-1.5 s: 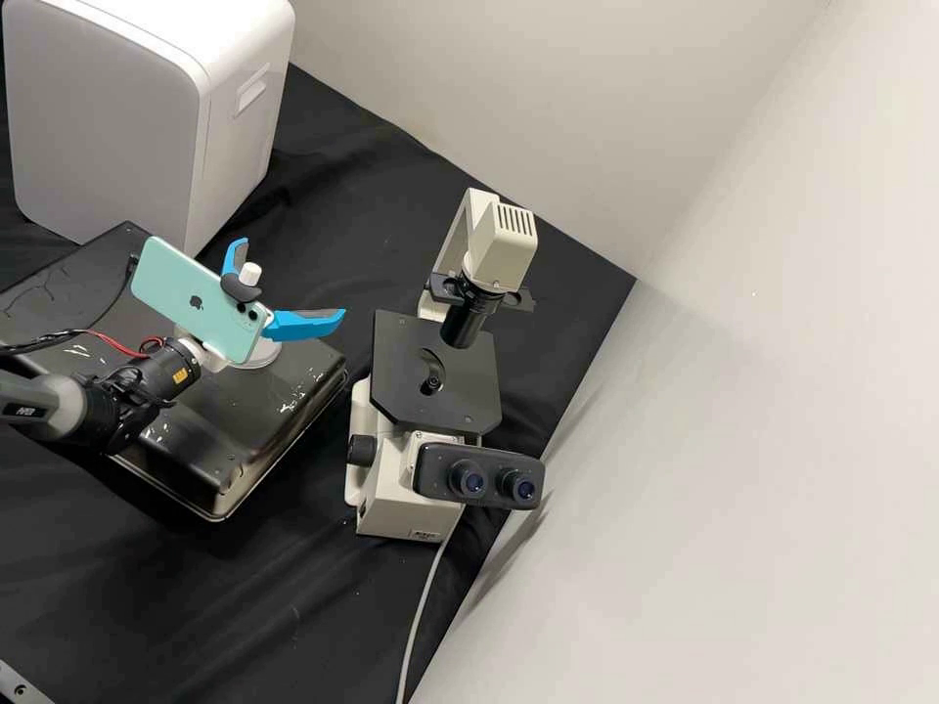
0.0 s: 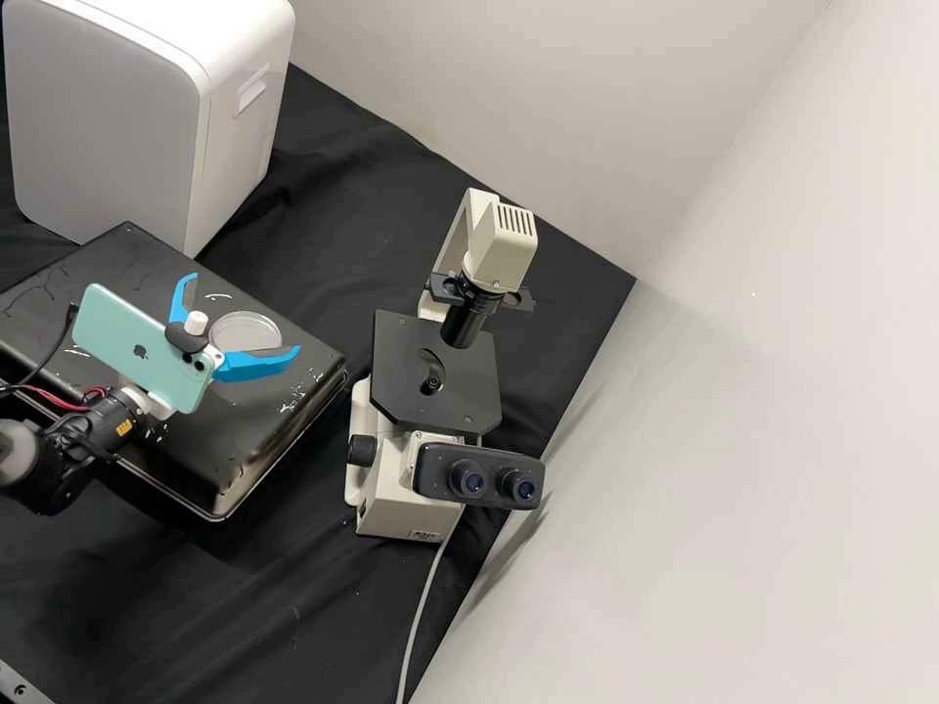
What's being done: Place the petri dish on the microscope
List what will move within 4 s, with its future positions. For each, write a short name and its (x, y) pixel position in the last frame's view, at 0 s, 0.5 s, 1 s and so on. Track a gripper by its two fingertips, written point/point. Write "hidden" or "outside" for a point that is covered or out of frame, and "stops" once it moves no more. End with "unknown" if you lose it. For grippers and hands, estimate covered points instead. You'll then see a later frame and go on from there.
blue robot gripper: (197, 274)/(299, 346) (189, 291)/(291, 360) (182, 307)/(284, 375) (212, 311)/(304, 383) (221, 307)/(315, 378) (219, 302)/(311, 371) (228, 305)/(305, 364) (237, 307)/(301, 358) (242, 308)/(299, 355)

